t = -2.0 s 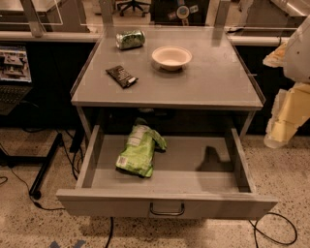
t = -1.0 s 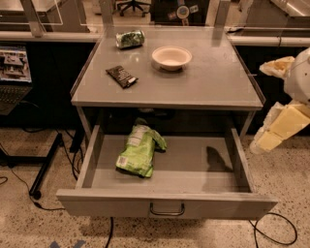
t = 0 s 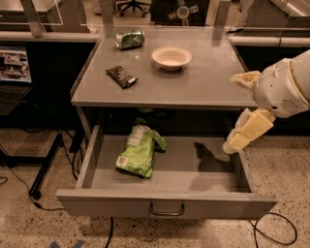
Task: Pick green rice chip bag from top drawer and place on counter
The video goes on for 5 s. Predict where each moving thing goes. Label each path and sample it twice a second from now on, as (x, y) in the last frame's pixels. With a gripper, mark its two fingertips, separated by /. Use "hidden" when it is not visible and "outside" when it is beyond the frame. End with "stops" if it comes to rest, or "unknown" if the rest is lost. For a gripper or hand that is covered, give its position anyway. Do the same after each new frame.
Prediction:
robot gripper with yellow fingers: (226, 150)/(231, 79) (222, 153)/(231, 85) (206, 164)/(226, 101) (194, 170)/(219, 113) (185, 176)/(213, 125) (183, 176)/(212, 125) (178, 176)/(208, 128) (168, 174)/(199, 128) (158, 171)/(190, 128) (150, 167)/(182, 127) (145, 159)/(178, 122)

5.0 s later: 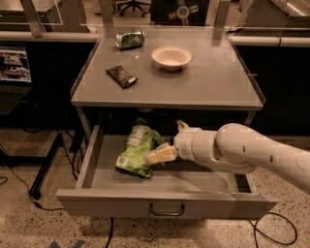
robot gripper with yellow fingers: (145, 159)/(178, 122) (141, 153)/(175, 119) (138, 150)/(171, 119) (133, 147)/(168, 121) (129, 148)/(165, 124) (125, 152)/(163, 129) (123, 156)/(161, 134) (125, 153)/(153, 136) (126, 152)/(142, 141) (127, 152)/(135, 146) (129, 150)/(137, 144)

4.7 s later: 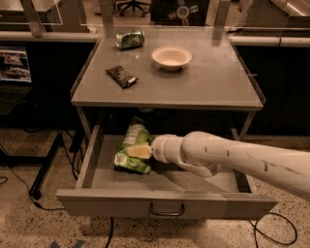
green rice chip bag: (135, 147) (138, 146) (143, 144) (150, 143) (157, 152) (156, 143) (154, 120) (155, 94) (162, 86) (170, 83) (176, 77)
robot gripper with yellow fingers: (127, 152)/(135, 146) (131, 149)/(138, 143) (137, 145)/(144, 139) (145, 143)/(151, 137) (153, 151)/(159, 144) (153, 141)/(159, 134) (151, 117)/(157, 110) (151, 90)/(157, 84) (160, 79)/(166, 74) (170, 73)/(175, 69) (178, 70)/(184, 66)

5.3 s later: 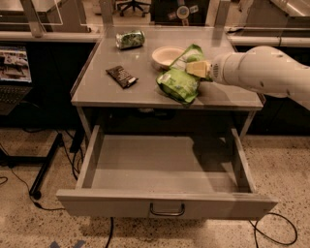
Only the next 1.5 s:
green rice chip bag: (184, 75) (188, 74) (190, 73) (192, 73)
robot gripper with yellow fingers: (186, 68)/(192, 64) (191, 67)/(196, 63) (192, 67)/(200, 60) (194, 68)/(205, 56)

